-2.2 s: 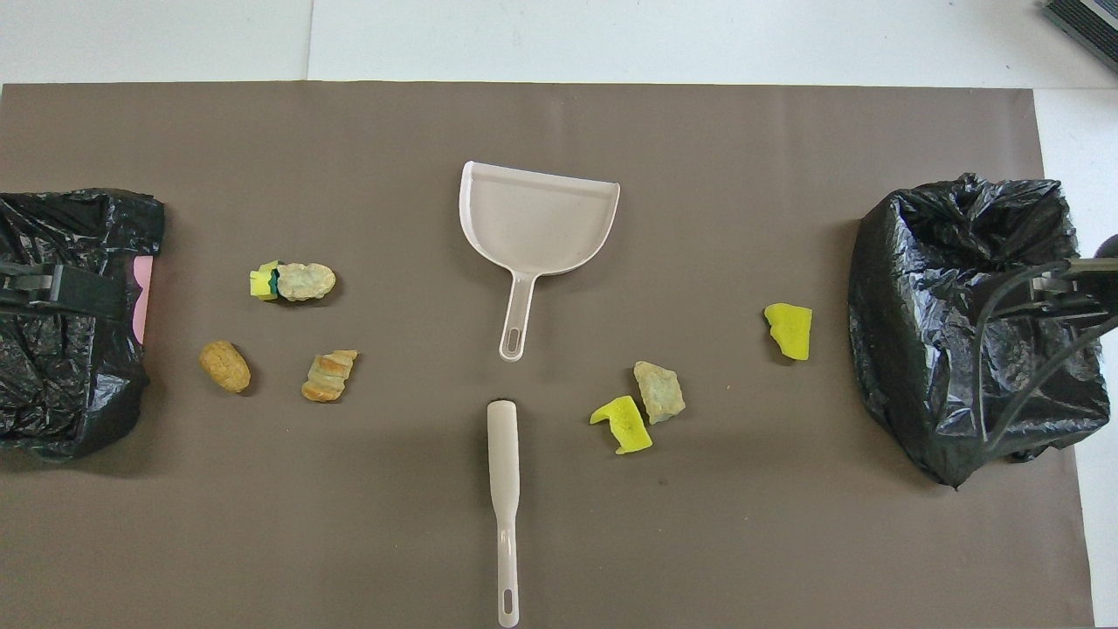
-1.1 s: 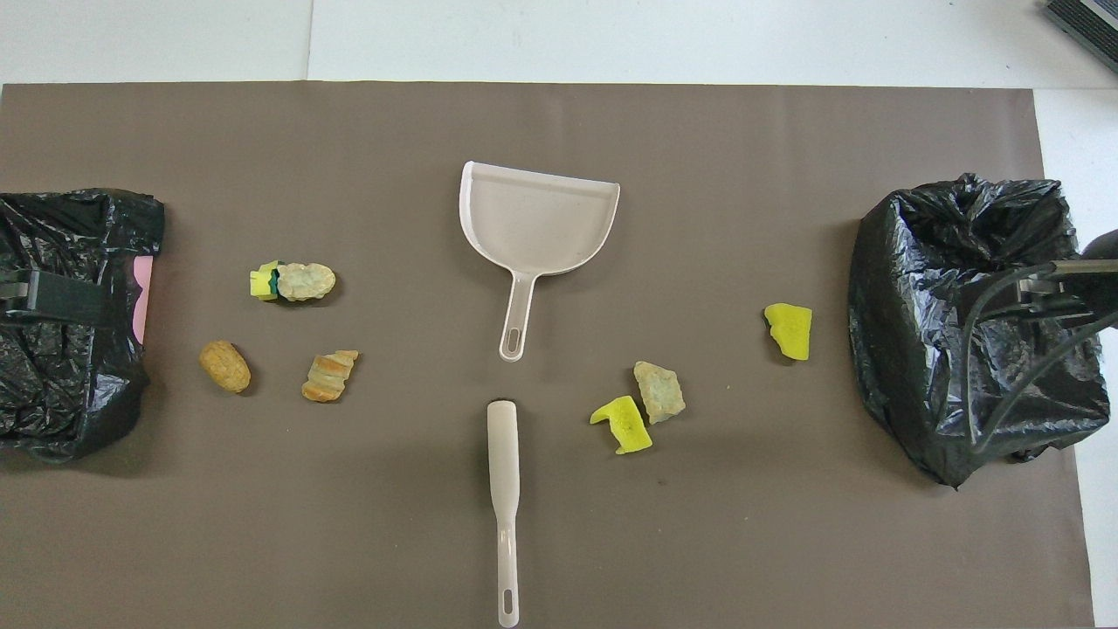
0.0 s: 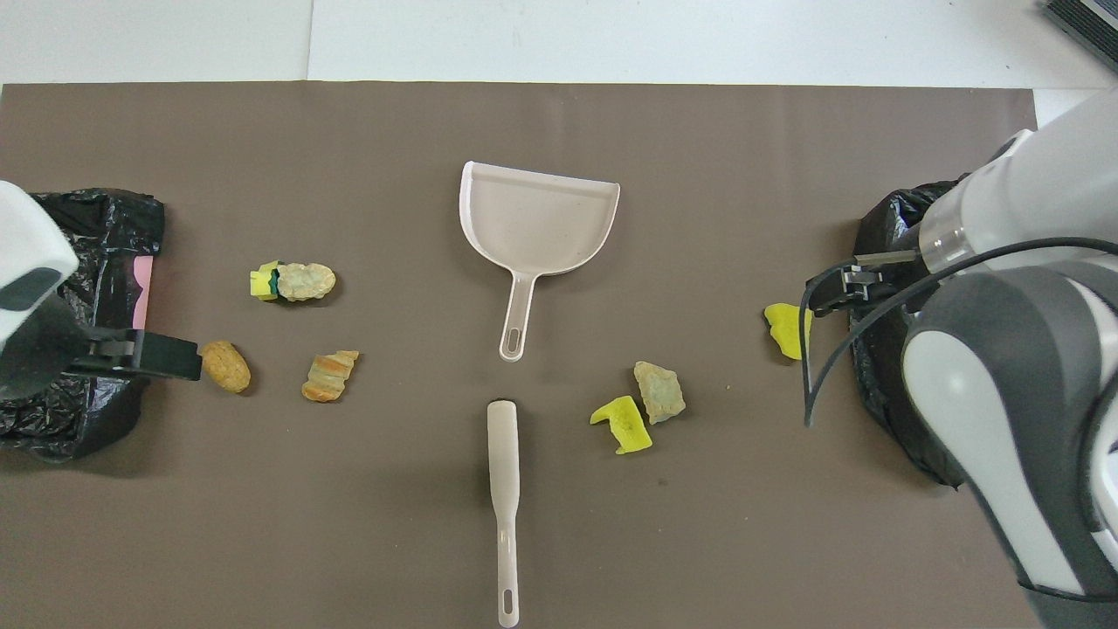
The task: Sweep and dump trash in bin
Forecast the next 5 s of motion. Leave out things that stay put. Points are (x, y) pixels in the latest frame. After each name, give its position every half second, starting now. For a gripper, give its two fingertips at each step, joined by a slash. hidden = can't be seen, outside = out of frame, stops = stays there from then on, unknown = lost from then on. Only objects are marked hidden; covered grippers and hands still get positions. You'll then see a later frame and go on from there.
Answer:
beige dustpan: (536, 236) (536, 236) (536, 236) (536, 236) (536, 236) (542, 237) (549, 223) (546, 210) (538, 239) (534, 290) (538, 329)
beige hand brush: (505, 503) (505, 503) (505, 503) (505, 503) (505, 503) (475, 514) (388, 498) (259, 440) (190, 395) (183, 375) (243, 368)
brown oval nugget: (225, 365) hidden (225, 365) (225, 365) (225, 365) (225, 365) (225, 365) (225, 365) (225, 365) (233, 365) (279, 364)
robot's left gripper: (184, 363)/(85, 361) (371, 432)/(284, 435) (476, 511)/(400, 510) (529, 542)/(461, 540) (534, 552)/(477, 550) (491, 550)/(473, 549) (404, 549)/(384, 547) (272, 503)/(251, 505) (169, 443)/(148, 447) (194, 421)/(175, 427) (262, 411)/(244, 415)
robot's right gripper: (909, 301)/(823, 306) (783, 293)/(704, 284) (650, 292)/(580, 273) (562, 291)/(499, 269) (546, 307)/(490, 292) (538, 313)/(507, 305) (537, 306)/(515, 300) (556, 282)/(531, 281) (597, 295)/(574, 305) (615, 336)/(598, 353) (628, 342)/(620, 364)

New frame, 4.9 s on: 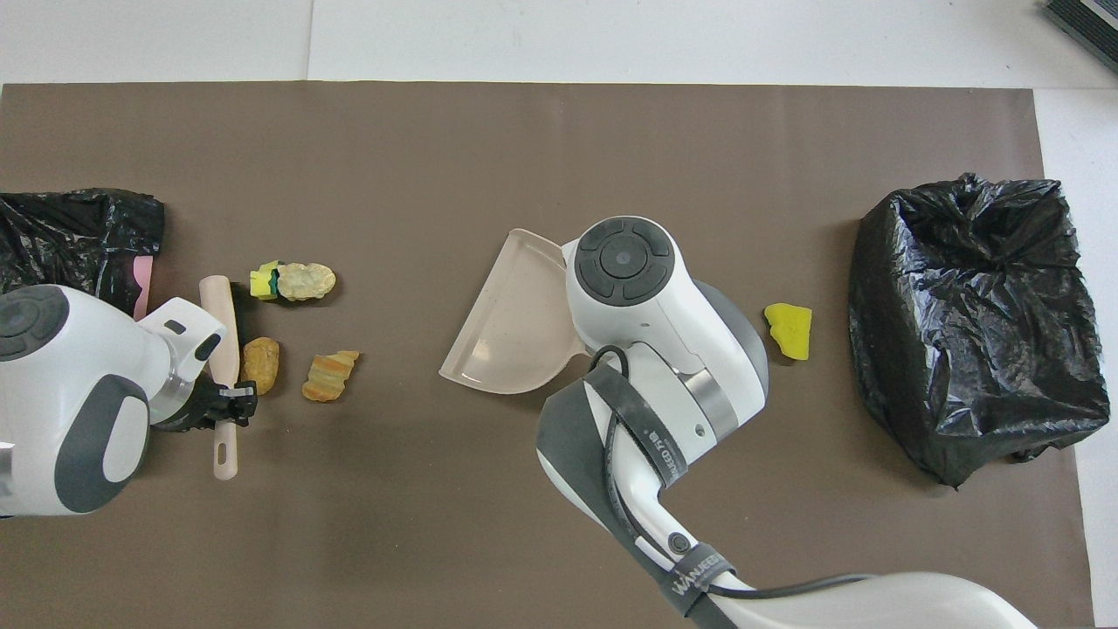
beige dustpan: (536, 327) (536, 333) (529, 334) (529, 334) (529, 334) (532, 336) (539, 345) (543, 346) stops
beige hand brush: (224, 370) (303, 369) (386, 382) (435, 391) (408, 411) (380, 451) (406, 443) (418, 402) (397, 367) (417, 359) (451, 395)
yellow and green sponge piece: (266, 281) (325, 279) (416, 285) (467, 291) (459, 319) (455, 330) (456, 338) (465, 332) (479, 325) (495, 324) (546, 324)
pale lumpy food piece: (306, 281) (362, 274) (438, 268) (469, 262) (469, 280) (466, 287) (462, 297) (465, 296) (466, 294) (474, 297) (504, 311)
brown oval nugget: (260, 365) (338, 368) (413, 390) (450, 414) (431, 402) (416, 390) (428, 384) (457, 369) (459, 365) (470, 365) (512, 367)
orange striped pastry piece: (328, 374) (370, 387) (434, 413) (459, 434) (456, 430) (453, 430) (455, 443) stops
robot's left gripper: (239, 416)/(220, 420) (314, 410)/(296, 413) (397, 431)/(379, 432) (452, 436)/(434, 435) (426, 460)/(407, 465) (406, 506)/(389, 519) (444, 479)/(428, 490) (455, 443)/(437, 449) (406, 408)/(388, 412) (426, 401)/(408, 403) (499, 440)/(481, 440)
robot's right gripper: (625, 344)/(614, 365) (625, 337)/(620, 359) (621, 336)/(617, 358) (621, 337)/(617, 359) (621, 337)/(616, 359) (621, 337)/(617, 359) (632, 327)/(632, 349) stops

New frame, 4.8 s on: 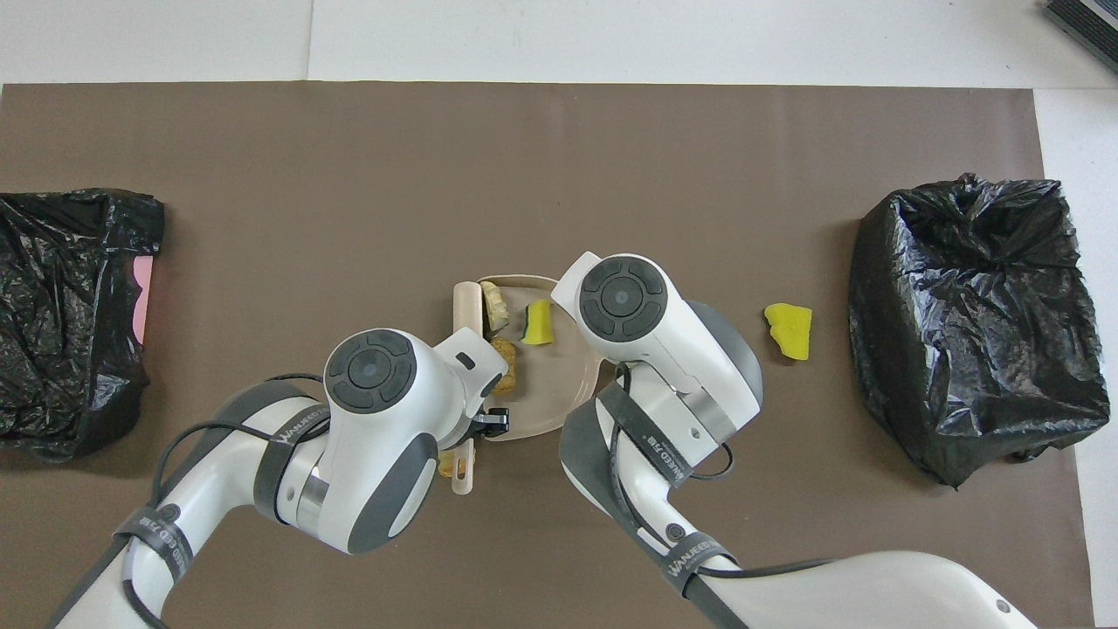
beige dustpan: (545, 351) (546, 357) (548, 366) (548, 372) (551, 372) (556, 371) (569, 353) (615, 317) (696, 276) (809, 259) (908, 266)
beige hand brush: (466, 383) (431, 412) (416, 467) (437, 491) (465, 468) (482, 445) (449, 416) (480, 462) (520, 492) (534, 500) (536, 500)
yellow and green sponge piece: (538, 321) (558, 328) (565, 335) (563, 340) (566, 338) (571, 334) (582, 314) (633, 279) (717, 242) (829, 225) (928, 234)
pale lumpy food piece: (494, 308) (517, 316) (524, 328) (522, 335) (525, 333) (531, 328) (540, 311) (589, 271) (670, 232) (779, 213) (875, 222)
brown oval nugget: (501, 363) (526, 372) (539, 384) (542, 391) (549, 388) (563, 381) (574, 363) (621, 330) (700, 296) (809, 279) (907, 288)
orange striped pastry piece: (454, 449) (457, 447) (458, 445) (464, 439) (488, 420) (521, 392) (537, 368) (579, 334) (657, 296) (763, 279) (858, 287)
robot's left gripper: (476, 428)/(458, 428) (482, 447)/(464, 451) (435, 502)/(418, 515) (475, 527)/(460, 539) (509, 491)/(492, 498) (524, 475)/(506, 481) (471, 457)/(452, 462) (495, 519)/(474, 521) (536, 539)/(517, 541) (548, 551)/(529, 552) (553, 548)/(535, 550)
robot's right gripper: (638, 330)/(640, 352) (638, 330)/(640, 352) (638, 329)/(643, 351) (635, 330)/(642, 351) (636, 330)/(643, 351) (642, 327)/(649, 348) (658, 310)/(663, 332) (711, 281)/(714, 305) (812, 242)/(815, 268) (933, 227)/(936, 253) (1033, 238)/(1037, 264)

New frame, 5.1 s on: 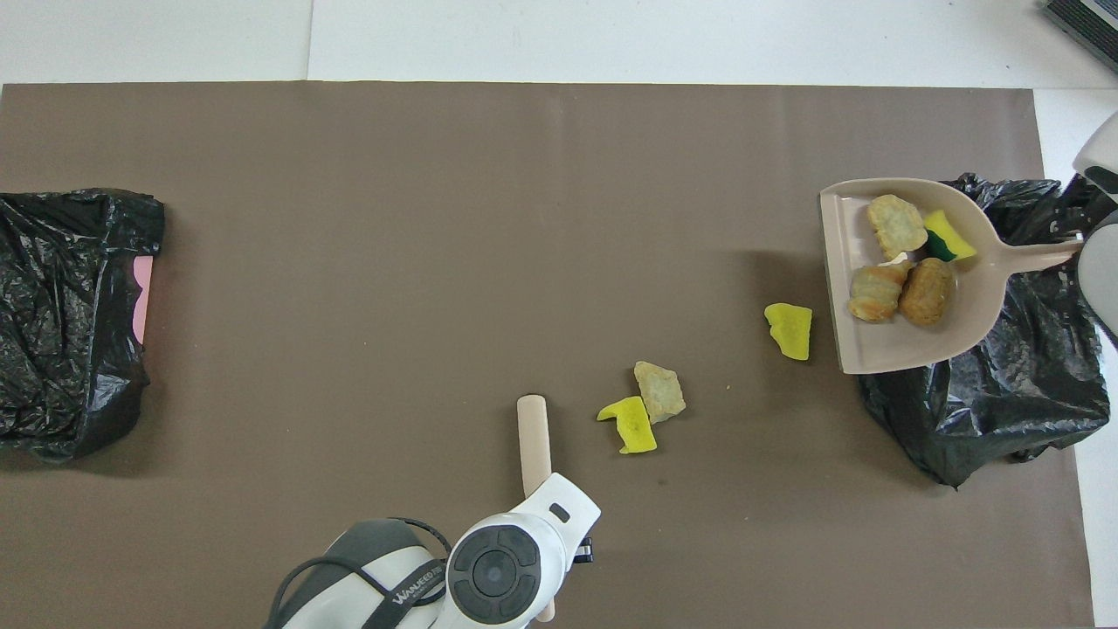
beige dustpan: (928, 269) (993, 296) (1042, 295) (1071, 305) (1074, 298) (1076, 313) (1082, 318) (1077, 313) (1019, 306) (905, 266) (792, 232)
yellow and green sponge piece: (947, 238) (1010, 258) (1064, 255) (1085, 267) (1082, 261) (1035, 313) (1006, 331) (1003, 332) hidden (1003, 332) hidden
pale lumpy food piece: (894, 225) (955, 252) (1002, 257) (1020, 272) (1023, 268) (987, 295) (951, 331) (947, 335) hidden (947, 335) hidden
brown oval nugget: (926, 292) (996, 316) (1054, 311) (1089, 324) (1095, 319) (988, 369) (975, 376) (976, 376) hidden (976, 376) hidden
orange striped pastry piece: (877, 290) (944, 319) (1002, 317) (1035, 330) (1041, 321) (964, 334) (952, 305) (952, 301) hidden (952, 301) hidden
robot's left gripper: (553, 547)/(535, 549) (553, 515)/(501, 524) (483, 425)/(416, 445) (352, 391)/(280, 408) (243, 366)/(166, 372) (167, 348)/(75, 350) (109, 341)/(1, 343) stops
robot's right gripper: (1050, 242)/(1055, 268) (1116, 254)/outside outside outside outside outside outside outside outside (1033, 290)/(1024, 315) (876, 302)/(856, 319)

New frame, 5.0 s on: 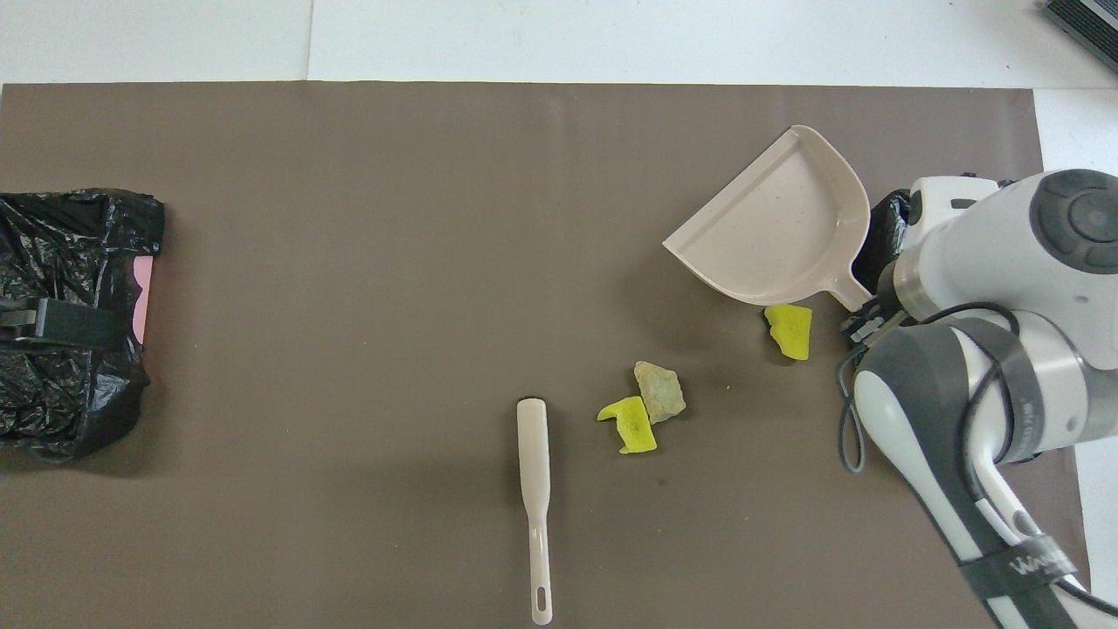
beige dustpan: (786, 231) (703, 239) (611, 252) (569, 258) (557, 260) stops
robot's left gripper: (110, 339)/(4, 342) (110, 339)/(4, 342) (110, 339)/(4, 342) (110, 339)/(4, 342) (110, 339)/(4, 342) (110, 339)/(4, 342) (110, 339)/(4, 342) (110, 329)/(3, 332) (169, 270)/(68, 269) (377, 253)/(293, 250) (508, 288)/(433, 286)
robot's right gripper: (868, 303)/(848, 319) (747, 330)/(723, 336) (634, 342)/(609, 344) (568, 337)/(546, 336) (571, 333)/(523, 331) (594, 387)/(524, 387) (570, 474)/(500, 472) (581, 530)/(513, 529) (575, 554)/(514, 551) (562, 554)/(535, 553) (557, 551)/(538, 550)

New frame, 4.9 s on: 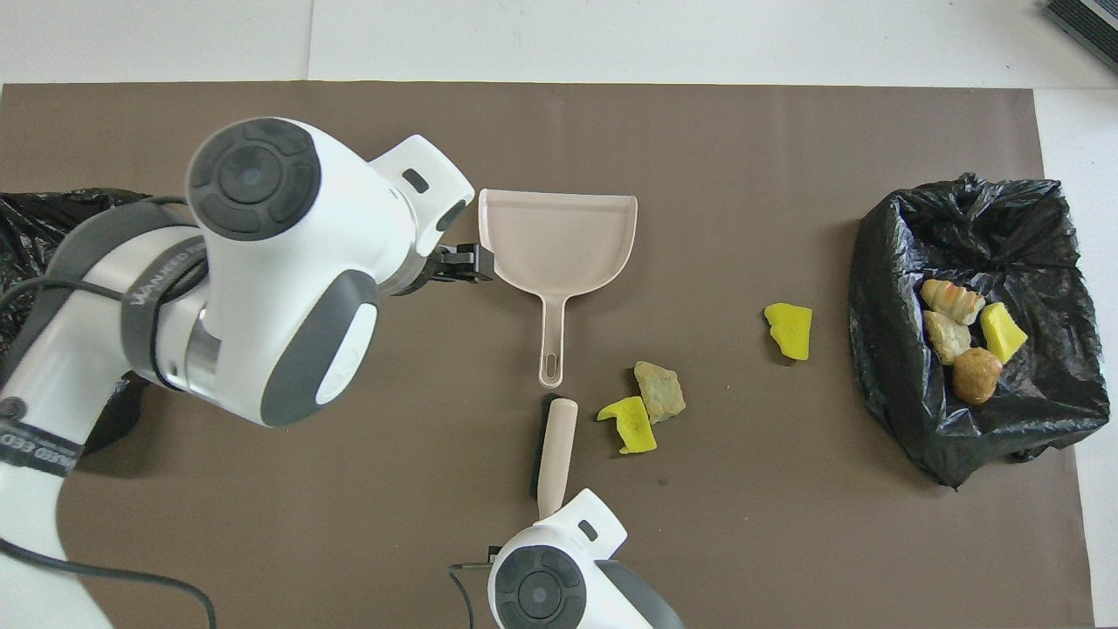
beige dustpan: (557, 260) (557, 260) (557, 260) (557, 260) (557, 260) (549, 243) (517, 222) (453, 257) (432, 325) (442, 384) (457, 424)
beige hand brush: (548, 500) (566, 493) (645, 477) (731, 442) (815, 399) (828, 385) (788, 390) (727, 409) (724, 437) (710, 467) (676, 489)
yellow sponge chunk: (790, 328) (790, 328) (790, 328) (790, 328) (790, 328) (780, 329) (742, 339) (677, 362) (674, 364) (667, 373) (640, 383)
tan angular food piece: (659, 391) (659, 391) (659, 391) (659, 391) (659, 391) (659, 391) (659, 391) (644, 399) (639, 402) (631, 404) (619, 407)
yellow hooked sponge scrap: (629, 423) (629, 423) (629, 423) (629, 423) (629, 423) (629, 423) (629, 423) (616, 433) (611, 437) stops
robot's left gripper: (476, 273)/(398, 272) (549, 309)/(479, 307) (564, 329)/(496, 328) (583, 342)/(518, 341) (581, 343)/(523, 341) (563, 345)/(542, 345) (497, 317)/(475, 311) (378, 322)/(361, 306) (309, 370)/(302, 348) (331, 429)/(329, 406) (347, 451)/(345, 428)
robot's right gripper: (558, 553)/(539, 552) (572, 545)/(553, 543) (644, 535)/(624, 531) (743, 492)/(722, 489) (829, 454)/(807, 453) (876, 427)/(855, 430) (821, 433)/(802, 438) (742, 459)/(725, 466) (765, 476)/(745, 479) (739, 530)/(720, 532) (695, 542)/(676, 543)

